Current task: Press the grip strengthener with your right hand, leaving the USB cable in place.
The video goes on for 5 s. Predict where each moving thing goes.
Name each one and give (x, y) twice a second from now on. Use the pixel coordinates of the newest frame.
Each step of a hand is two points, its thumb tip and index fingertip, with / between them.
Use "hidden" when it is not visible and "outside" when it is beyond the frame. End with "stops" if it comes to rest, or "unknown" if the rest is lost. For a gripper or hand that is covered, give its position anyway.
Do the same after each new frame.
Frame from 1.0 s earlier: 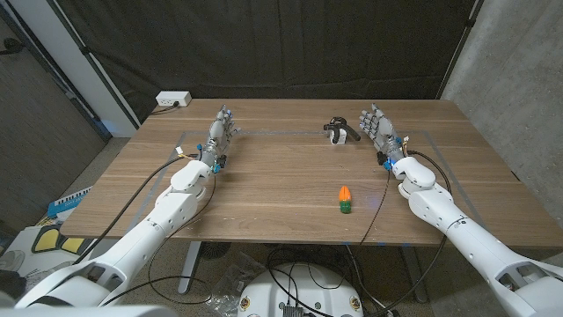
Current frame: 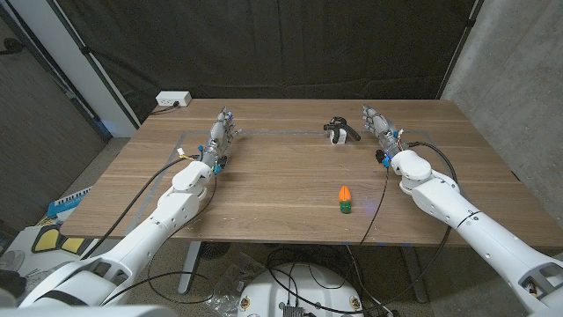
right robot hand: (364, 105)/(364, 110) (358, 106)/(359, 108) (354, 108)/(349, 107) (348, 111)/(341, 108) (340, 114)/(335, 111) (334, 117)/(331, 114) (332, 121)/(332, 116) (331, 123)/(334, 118) (332, 126)/(339, 120) (334, 128)/(344, 123) (335, 129)/(347, 125)

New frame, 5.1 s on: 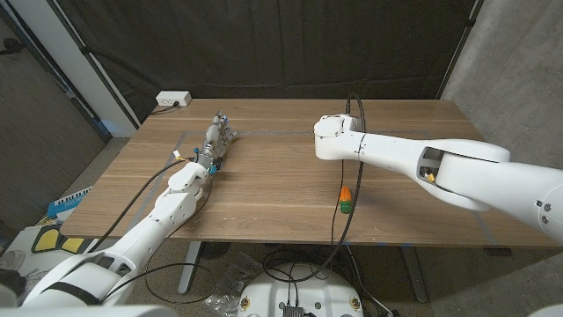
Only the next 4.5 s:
black grip strengthener: hidden hidden (346, 124) (348, 117) (350, 113) stops
right robot hand: (335, 129)/(347, 125) (335, 127)/(348, 125) (338, 123)/(350, 119) (341, 118)/(353, 112) (343, 115)/(355, 108) stops

